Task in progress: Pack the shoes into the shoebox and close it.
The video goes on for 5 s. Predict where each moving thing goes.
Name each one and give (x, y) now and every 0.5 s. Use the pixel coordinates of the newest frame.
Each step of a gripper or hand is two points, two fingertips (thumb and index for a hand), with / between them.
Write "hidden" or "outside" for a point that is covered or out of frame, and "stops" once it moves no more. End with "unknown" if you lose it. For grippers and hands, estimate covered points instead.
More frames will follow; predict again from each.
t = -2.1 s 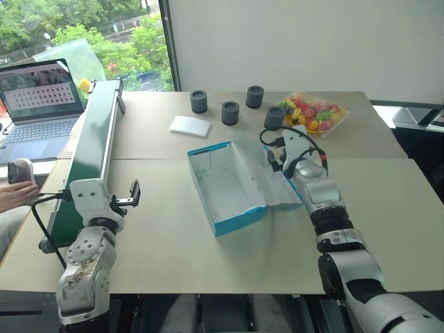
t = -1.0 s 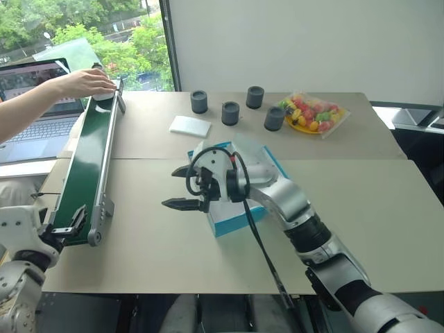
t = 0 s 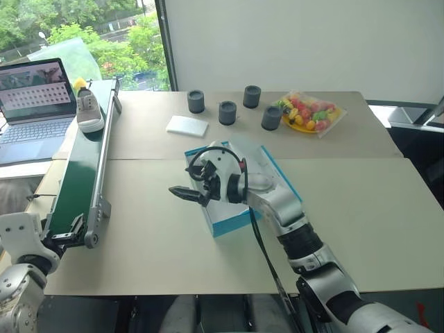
grey shoe with white sole: (89, 111) (85, 128) (79, 148) (73, 174) (68, 191) (74, 194) (78, 192) (84, 188) (79, 197) (74, 206) (72, 209)
grey shoe with white sole: hidden hidden hidden hidden (3, 164) (7, 154) (10, 151) (12, 143) (13, 145) (14, 147) (19, 147)
left gripper: (43, 218)/(83, 214) (44, 216)/(84, 212) (43, 210)/(84, 205) (46, 207)/(85, 203) (50, 209)/(84, 206) (52, 212)/(64, 210) (60, 204)/(72, 202) (86, 181)/(101, 176) (83, 201)/(101, 194) (79, 221)/(101, 211) (78, 224)/(98, 213)
right gripper: (169, 189)/(185, 169) (171, 190)/(187, 171) (171, 190)/(187, 171) (178, 200)/(191, 176) (178, 206)/(189, 180) (177, 201)/(189, 176) (179, 191)/(192, 169) (183, 171)/(201, 162) stops
hand on the left: outside outside outside outside (2, 154)/(5, 162) (2, 147)/(3, 158) (2, 149)/(7, 155) (4, 142)/(11, 145) (5, 144)/(13, 148) (6, 146)/(15, 150) (8, 147)/(17, 153)

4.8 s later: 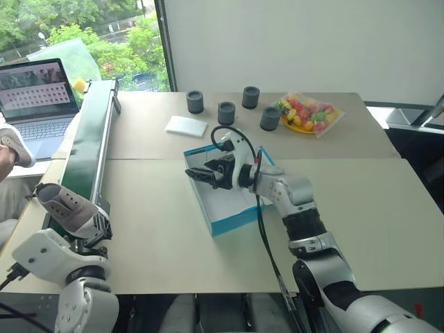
grey shoe with white sole: (72, 210) (71, 208) (71, 207) (71, 207) (78, 204) (85, 199) (114, 178) (180, 168) (186, 168) stops
grey shoe with white sole: (16, 146) (24, 149) (32, 151) (29, 151) (28, 150) (28, 150) (27, 150) (26, 152) (29, 156) (31, 158) (18, 159)
left gripper: (76, 225)/(99, 214) (79, 222)/(97, 212) (80, 219)/(95, 209) (79, 214)/(94, 204) (79, 214)/(101, 208) (81, 214)/(109, 212) (109, 196)/(131, 200) (165, 188)/(172, 184) (171, 186)/(177, 182) (174, 184)/(181, 181) (169, 180)/(179, 178)
right gripper: (185, 171)/(204, 164) (184, 171)/(203, 164) (183, 169)/(202, 163) (185, 168)/(204, 162) (186, 166)/(205, 162) (186, 165)/(206, 161) (186, 162)/(193, 159) (184, 157)/(192, 155) (191, 163)/(196, 162) (194, 162)/(198, 162) (193, 158)/(197, 159)
hand on the left: (6, 146)/(15, 152) (10, 149)/(19, 154) (13, 151)/(24, 155) (12, 150)/(23, 155) (12, 150)/(23, 155) (12, 150)/(22, 155) (12, 150)/(22, 155) (10, 149)/(20, 155) (9, 145)/(23, 157) (11, 142)/(24, 157) (6, 149)/(14, 157)

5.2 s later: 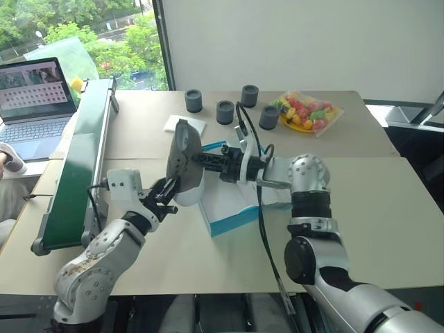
grey shoe with white sole: (186, 164) (218, 130) (226, 158) (225, 171) (225, 180) stops
grey shoe with white sole: (10, 160) (7, 164) (7, 164) (8, 164) (17, 153) (58, 100) (88, 86) (89, 102) (85, 118) (80, 135) (75, 156)
left gripper: (165, 178)/(178, 177) (167, 184)/(185, 194) (163, 190)/(180, 203) (161, 191)/(178, 204) (146, 191)/(166, 202) (79, 192)/(112, 192) (48, 195)/(87, 191) (51, 198)/(90, 194) (49, 200)/(88, 196) (48, 204)/(86, 200) (46, 211)/(84, 207)
right gripper: (191, 157)/(196, 159) (225, 127)/(228, 129) (227, 145)/(231, 142) (223, 146)/(227, 143) (214, 155)/(219, 147) (187, 189)/(196, 166) (173, 201)/(186, 174) stops
hand on the left: (2, 153)/(7, 158) (1, 158)/(3, 162) (1, 158)/(4, 162) (1, 156)/(5, 161) (9, 145)/(13, 147) (50, 93)/(47, 86) (54, 88)/(52, 76) (17, 114)/(19, 103) outside outside outside

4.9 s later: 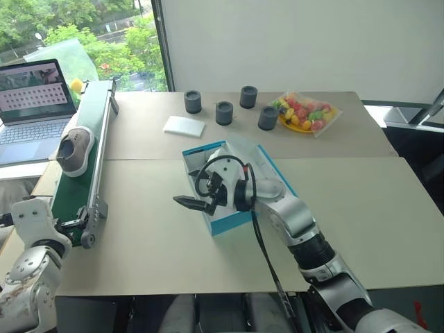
grey shoe with white sole: (76, 151) (70, 175) (63, 181) (55, 184) (145, 158) (185, 150) (185, 148) (201, 136) (212, 175) (210, 190) (212, 190)
left gripper: (46, 210)/(85, 206) (42, 215)/(80, 212) (45, 211)/(76, 207) (50, 204)/(71, 200) (129, 182)/(156, 180) (164, 176)/(192, 174) (162, 175)/(192, 174) (164, 190)/(192, 205) (162, 205)/(183, 231) (162, 207)/(182, 235) (163, 207)/(183, 236)
right gripper: (173, 198)/(187, 173) (173, 197)/(187, 173) (174, 191)/(190, 168) (176, 183)/(194, 161) (183, 156)/(192, 148) (189, 139)/(193, 139) (191, 139)/(195, 139) (207, 127)/(211, 128) (212, 165)/(216, 163) (203, 177)/(208, 174) (208, 163)/(213, 158)

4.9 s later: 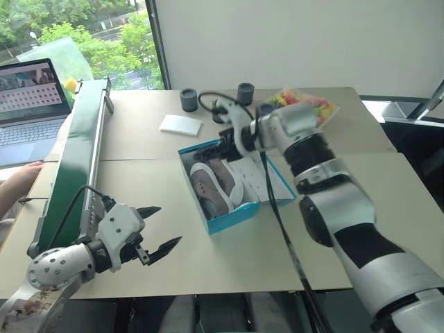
blue shoebox with hinged lid: (239, 184) (239, 184) (239, 184) (239, 184) (239, 183) (240, 177) (239, 166) (227, 178) (224, 182) (221, 183) (220, 183)
left gripper: (162, 207)/(182, 237) (166, 203)/(187, 232) (171, 198)/(190, 227) (175, 193)/(192, 223) (178, 189)/(195, 219) (180, 186)/(196, 217) (179, 187)/(196, 217) (178, 184)/(196, 213) (177, 185)/(196, 213) (170, 182)/(193, 208) (164, 179)/(190, 202)
right gripper: (193, 157)/(198, 153) (267, 185)/(271, 180) (266, 198)/(270, 194) (264, 211)/(269, 208) (266, 213)/(271, 211) (274, 195)/(279, 192) (282, 175)/(286, 172) (227, 175)/(234, 171) (187, 116)/(194, 110) (189, 149)/(194, 144) (194, 171)/(198, 166)
hand on the left: (39, 163)/(43, 166) (46, 157)/(50, 161) (47, 157)/(50, 161) (48, 157)/(51, 160) (47, 158)/(50, 161) (46, 158)/(49, 162) (46, 159)/(50, 162) (48, 156)/(52, 159) (51, 150)/(53, 154) (49, 153)/(52, 157) (49, 154)/(52, 157)

